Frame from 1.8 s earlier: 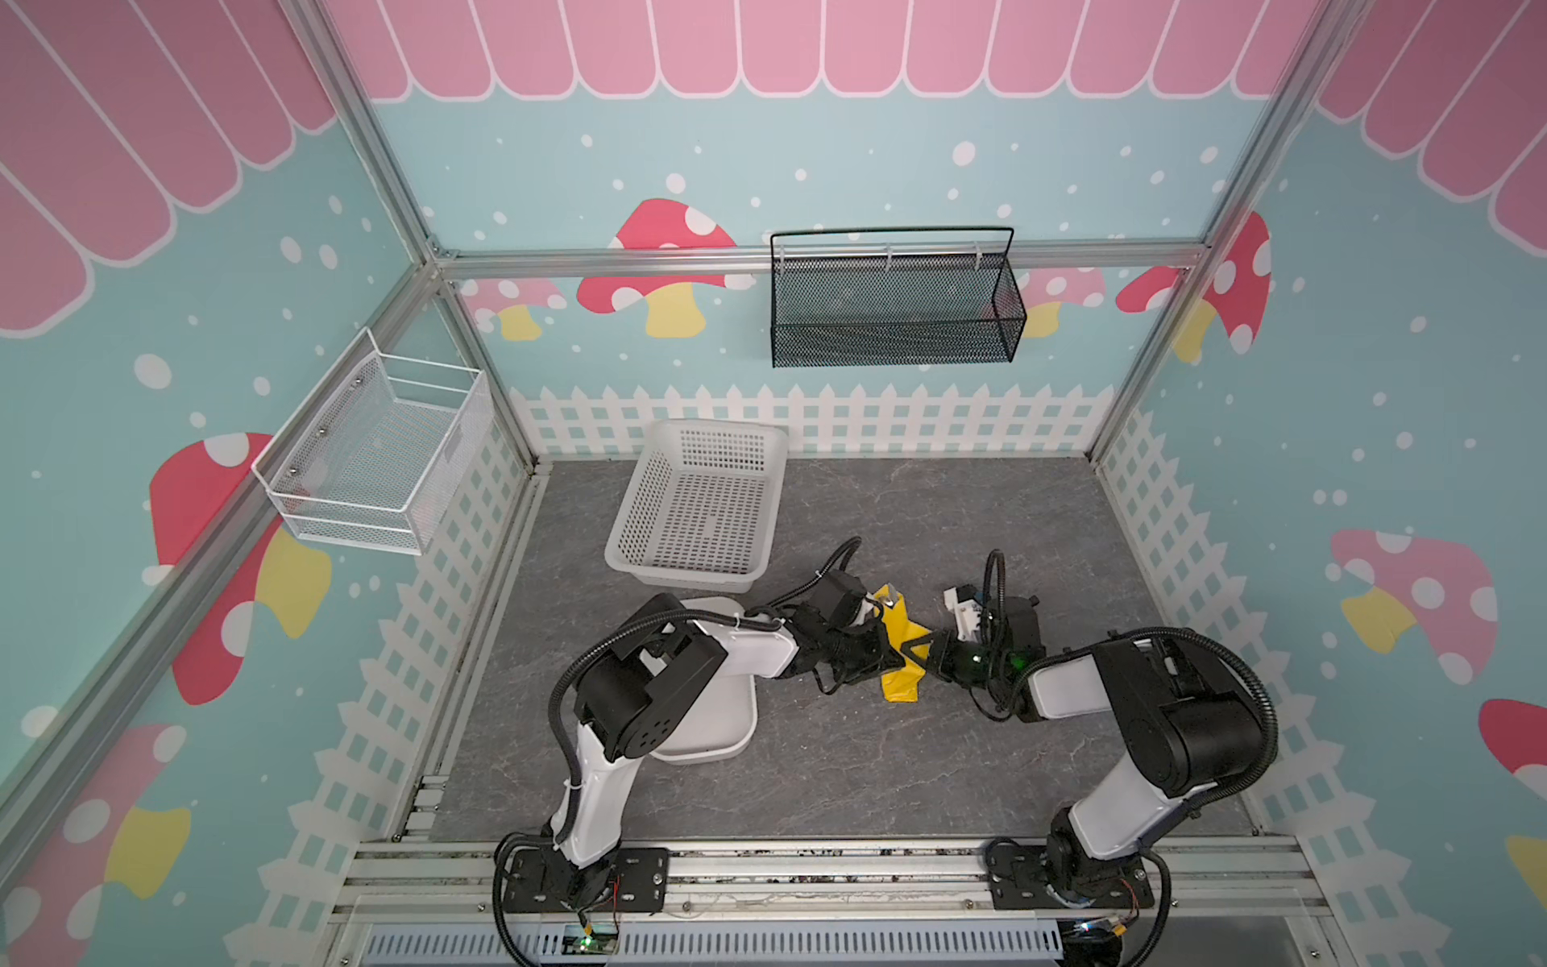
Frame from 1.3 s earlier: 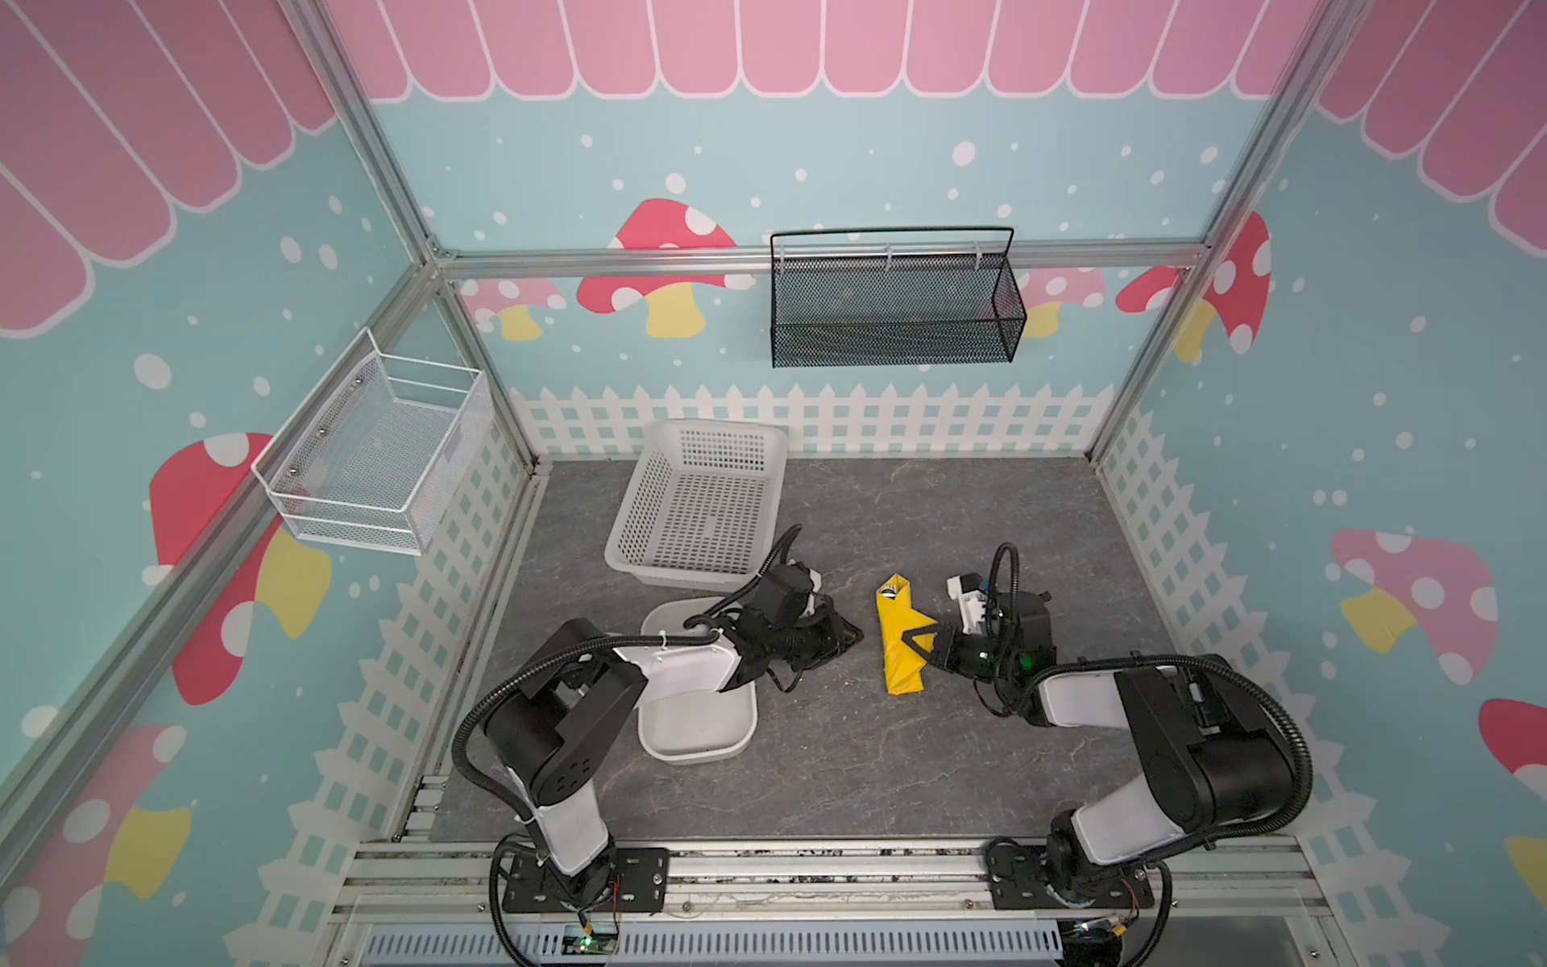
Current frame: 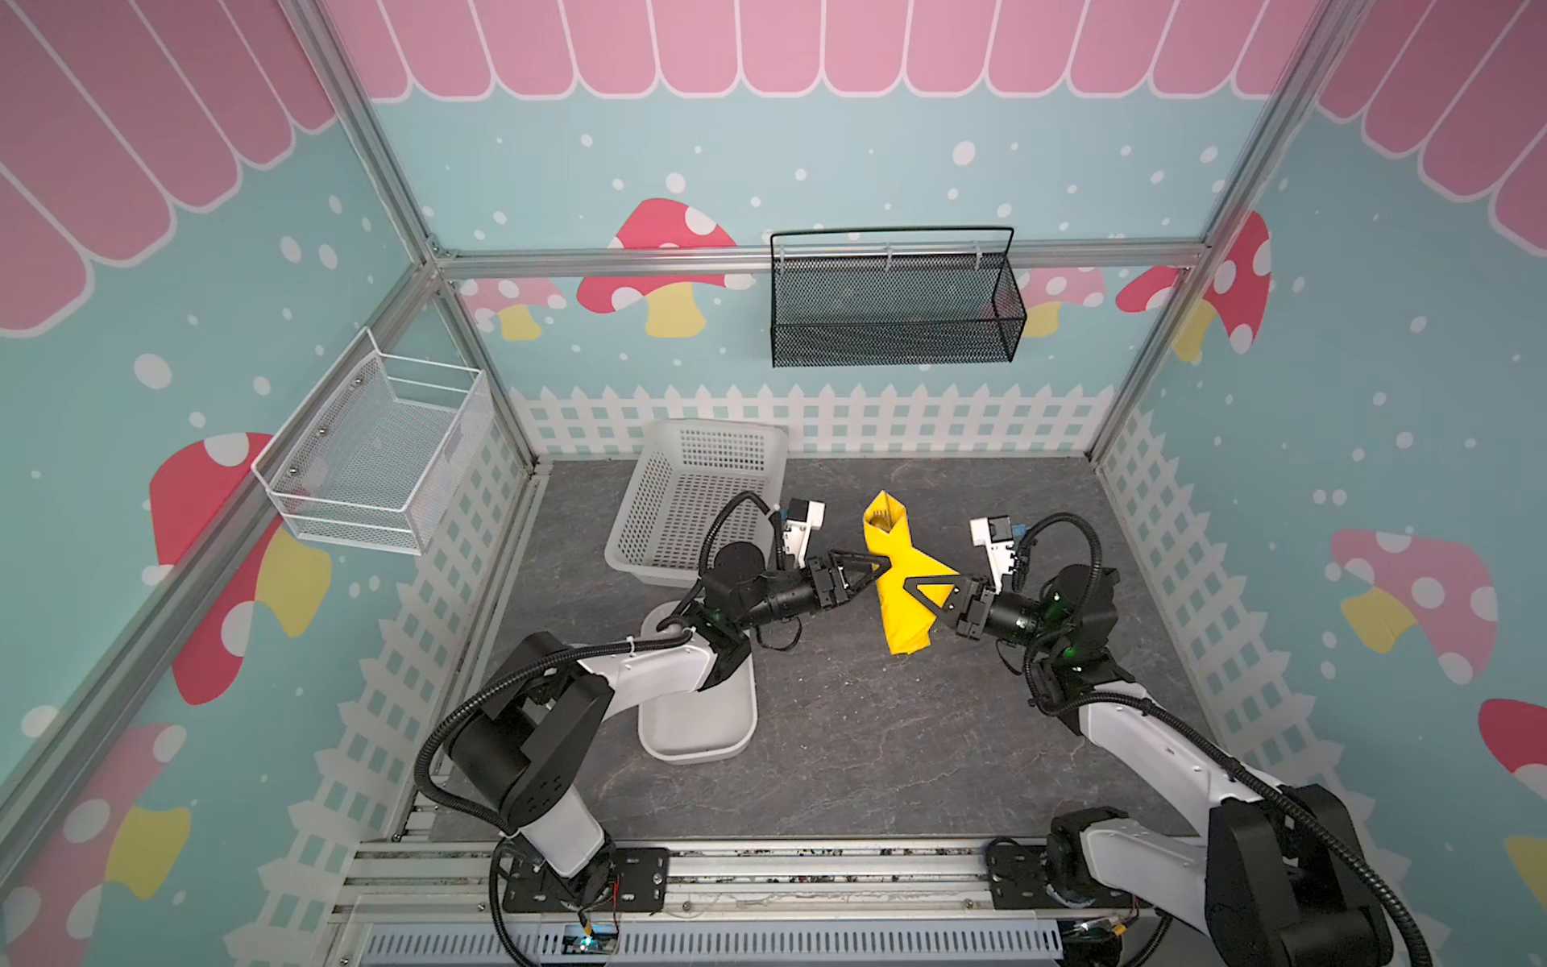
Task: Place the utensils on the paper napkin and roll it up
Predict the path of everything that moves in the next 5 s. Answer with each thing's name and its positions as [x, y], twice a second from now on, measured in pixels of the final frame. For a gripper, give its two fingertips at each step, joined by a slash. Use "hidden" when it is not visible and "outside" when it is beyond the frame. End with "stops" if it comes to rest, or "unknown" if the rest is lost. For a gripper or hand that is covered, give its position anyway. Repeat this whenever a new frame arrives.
robot's left gripper: [877, 573]/[890, 565] [908, 569]/[914, 564] [910, 560]/[913, 556] [904, 559]/[906, 556] [904, 557]/[905, 556] [902, 554]/[903, 553] [892, 544]/[892, 544] stops
robot's right gripper: [907, 581]/[907, 581] [908, 578]/[908, 577] [908, 576]/[908, 576] [910, 574]/[910, 573] [910, 573]/[910, 572] [918, 568]/[919, 563] [942, 546]/[955, 544] [946, 552]/[951, 548] [895, 558]/[901, 556] [892, 566]/[907, 563] [891, 578]/[905, 573]

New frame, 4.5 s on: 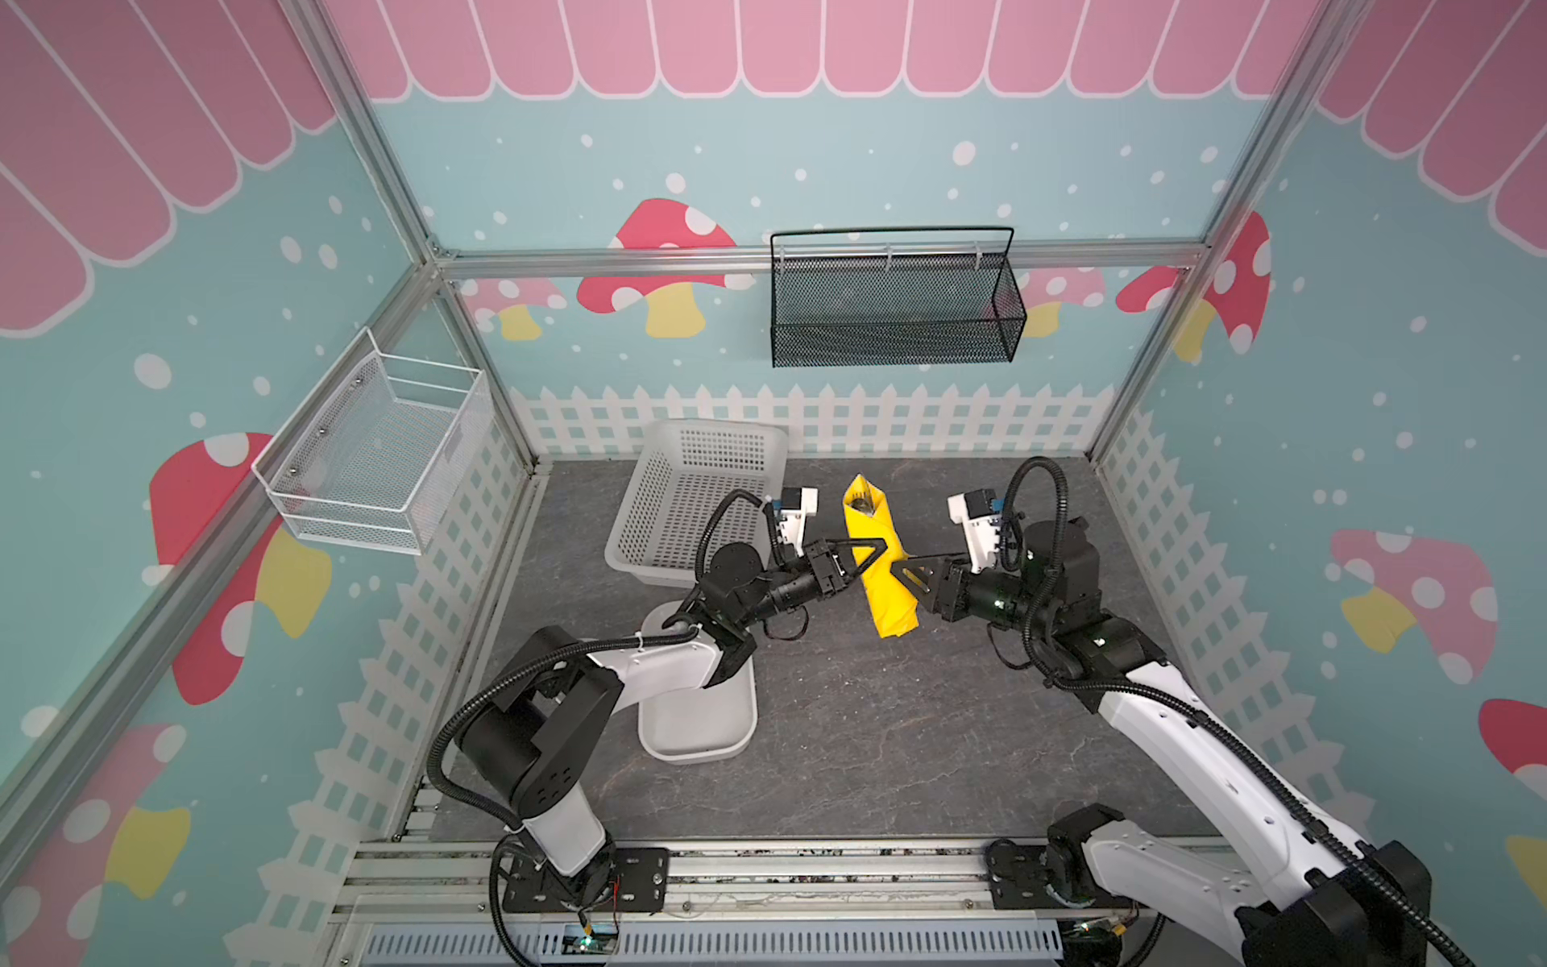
robot's right gripper: [892, 566]/[907, 563] [891, 578]/[905, 573] [886, 585]/[901, 580] [879, 592]/[890, 586] [872, 596]/[882, 590] [869, 598]/[874, 593] [869, 594]/[870, 593] [868, 589]/[870, 587] [868, 592]/[870, 590] [870, 591]/[873, 588] [880, 583]/[883, 580]

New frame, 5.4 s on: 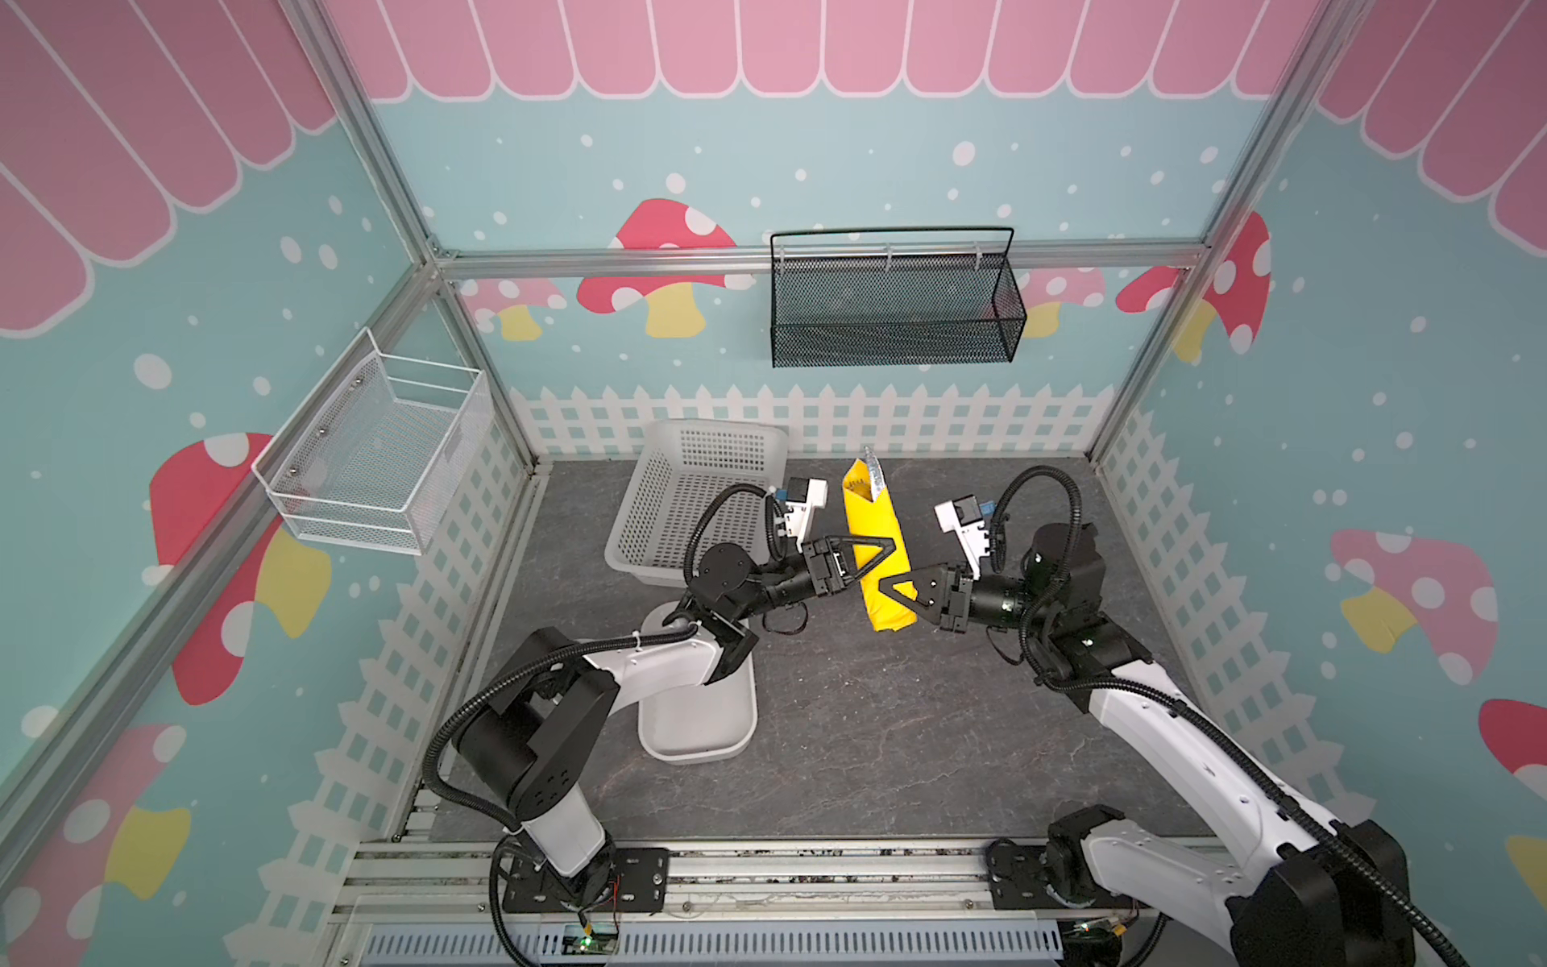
yellow napkin roll with utensils: [877, 544] [877, 544] [868, 541] [815, 525] [766, 519] [737, 522] [733, 536] [732, 541] [759, 556] [802, 566] [856, 581]
white perforated plastic basket: [701, 503] [701, 503] [701, 503] [701, 503] [701, 503] [701, 503] [701, 503] [735, 516] [783, 568] [847, 575] [858, 607]
white plastic tray: [696, 682] [696, 682] [696, 682] [696, 682] [696, 682] [696, 682] [696, 682] [696, 682] [694, 752] stops
robot's left gripper: [893, 548]/[894, 546] [894, 548]/[894, 548] [890, 548]/[890, 548] [829, 530]/[829, 530] [766, 518]/[767, 517] [750, 522]/[750, 522] [746, 536]/[746, 536] [746, 543]/[747, 543] [771, 556]/[772, 555] [800, 565]/[801, 565] [872, 588]/[872, 588]
robot's right gripper: [880, 582]/[882, 581] [882, 583]/[883, 581] [882, 583]/[886, 579] [892, 569]/[901, 565] [847, 568]/[861, 571] [781, 529]/[795, 536] [756, 511]/[769, 518] [794, 516]/[802, 519] [849, 563]/[855, 564] [922, 583]/[928, 586] [921, 616]/[937, 621]

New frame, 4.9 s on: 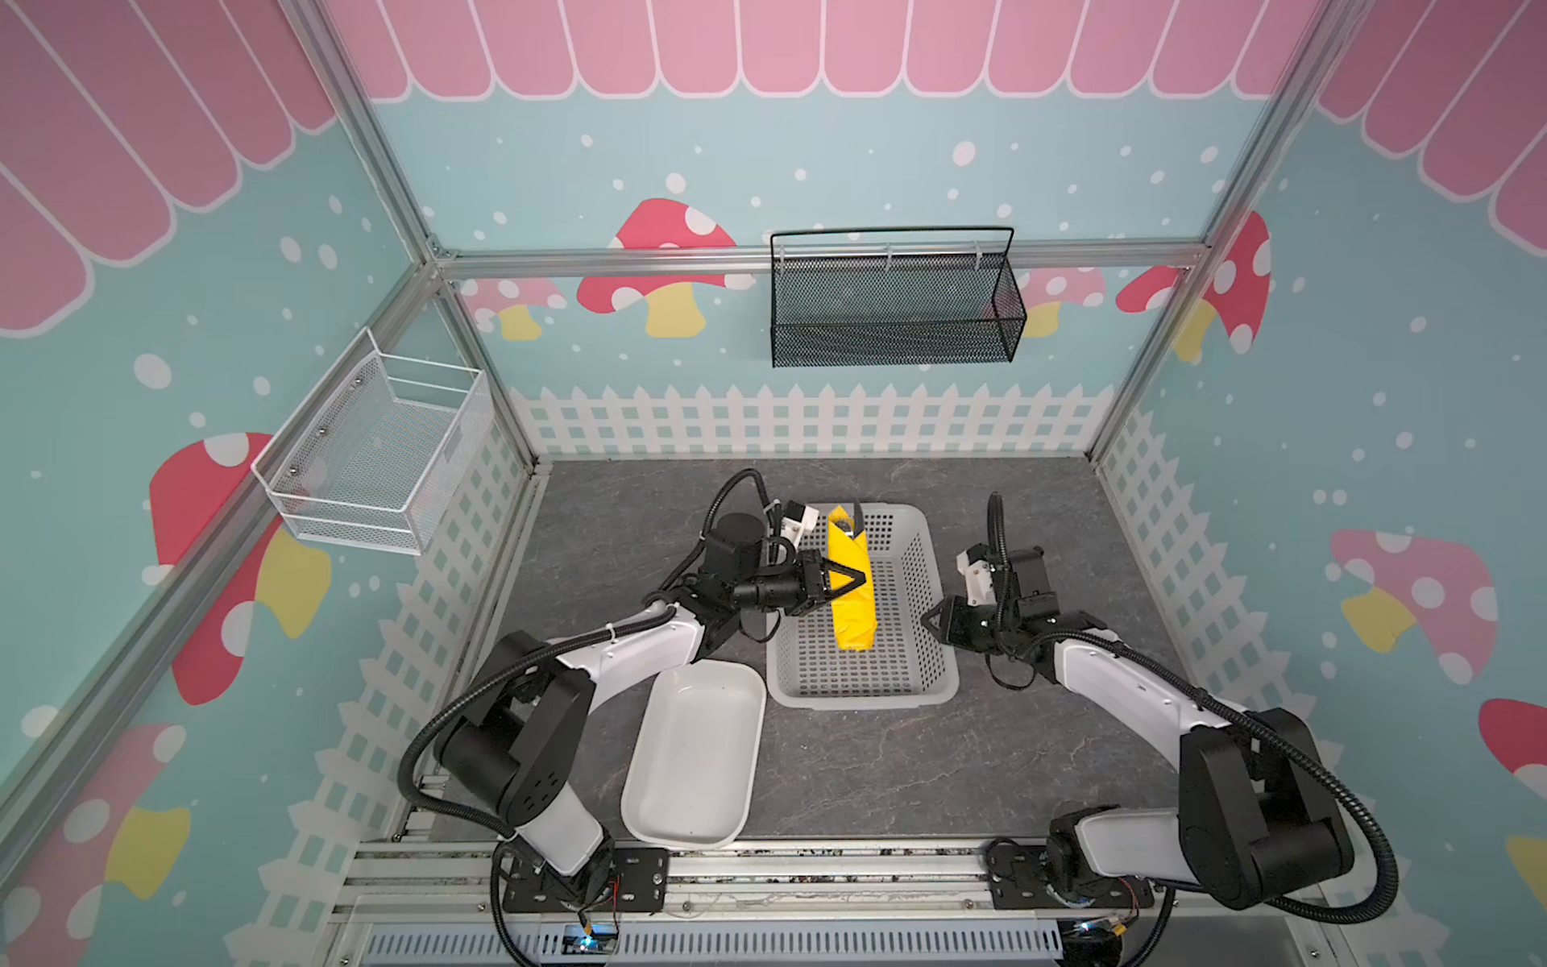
yellow napkin roll with utensils: [851, 578] [875, 593] [894, 606] stops
robot's left gripper: [862, 581]/[862, 581] [894, 602]/[895, 601] [902, 606]/[903, 606] [898, 619]/[899, 618] [895, 620]/[904, 616] [875, 619]/[896, 611] [862, 599]/[884, 594] [863, 617]/[874, 615] [873, 623]/[878, 622] [874, 622]/[885, 620] [857, 593]/[876, 591]
robot's right gripper: [923, 619]/[937, 623] [926, 609]/[946, 615] [930, 604]/[951, 610] [930, 610]/[951, 617] [930, 610]/[951, 618] [932, 608]/[953, 615] [932, 608]/[953, 615] [932, 608]/[953, 615] [932, 610]/[953, 617] [932, 610]/[954, 617] [961, 599]/[990, 607]

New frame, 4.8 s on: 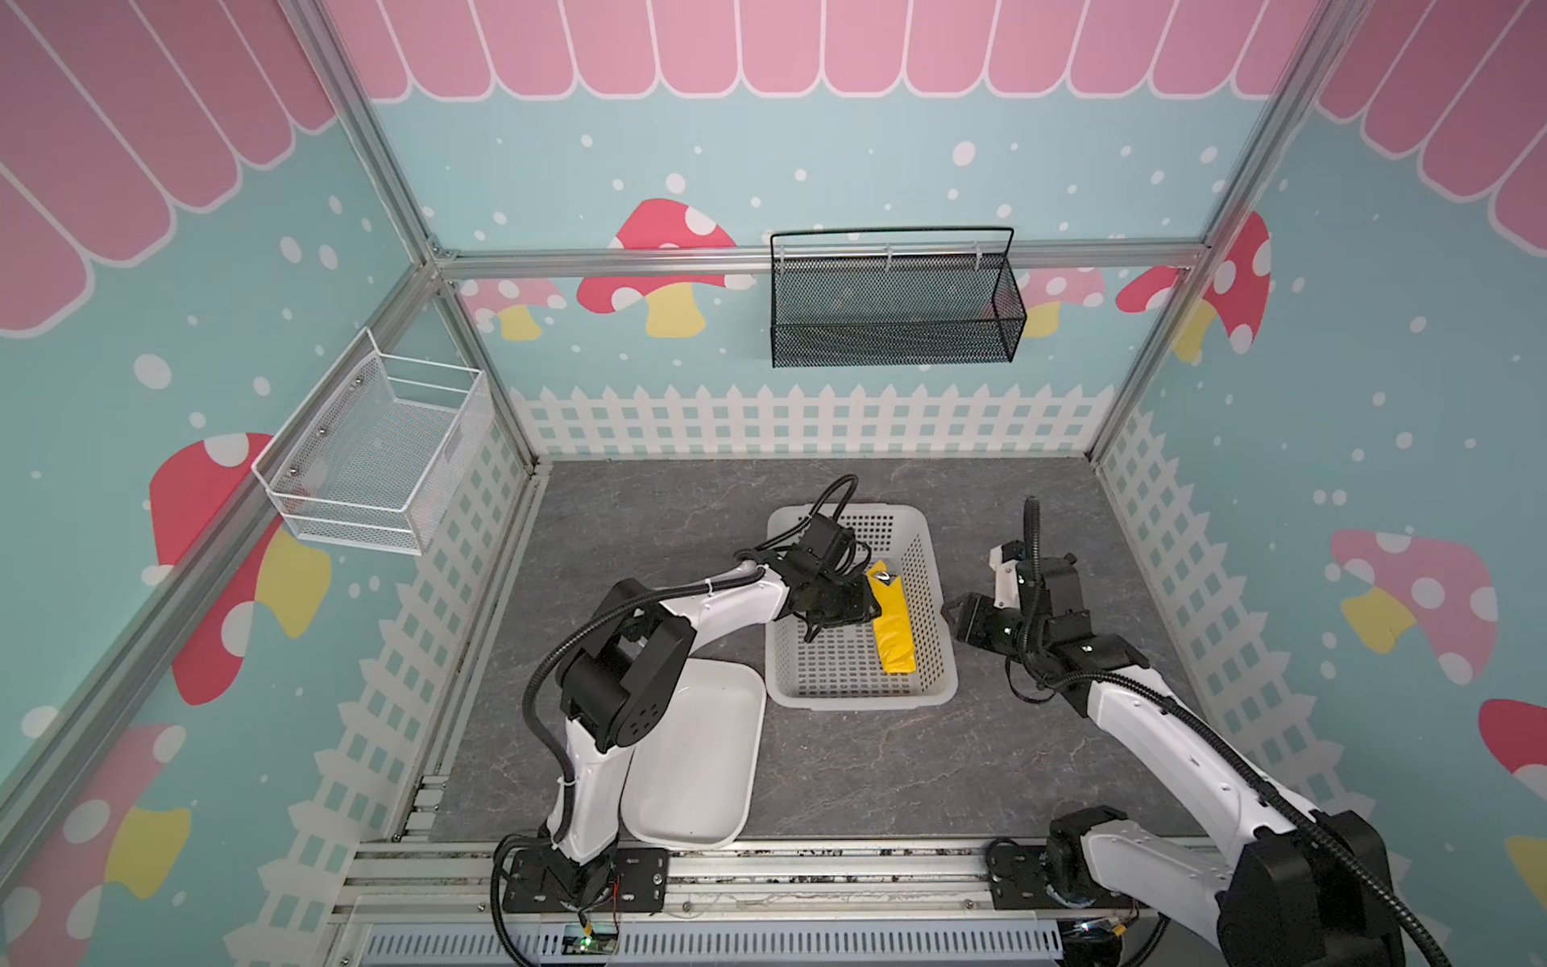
robot's left gripper: [862, 615]/[880, 613] [817, 583]/[837, 582] [659, 566]/[704, 553] [562, 591]/[622, 563] [544, 608]/[605, 582] [578, 584]/[636, 570] stops
robot's right gripper: [943, 608]/[967, 615] [995, 591]/[1035, 604] [1012, 589]/[1077, 598] [984, 591]/[1044, 587] [1004, 596]/[1066, 595] [1010, 581]/[1076, 584] [1010, 581]/[1076, 585] [1010, 581]/[1076, 585] [1010, 581]/[1076, 584] [999, 584]/[1064, 581] [995, 584]/[1059, 579]

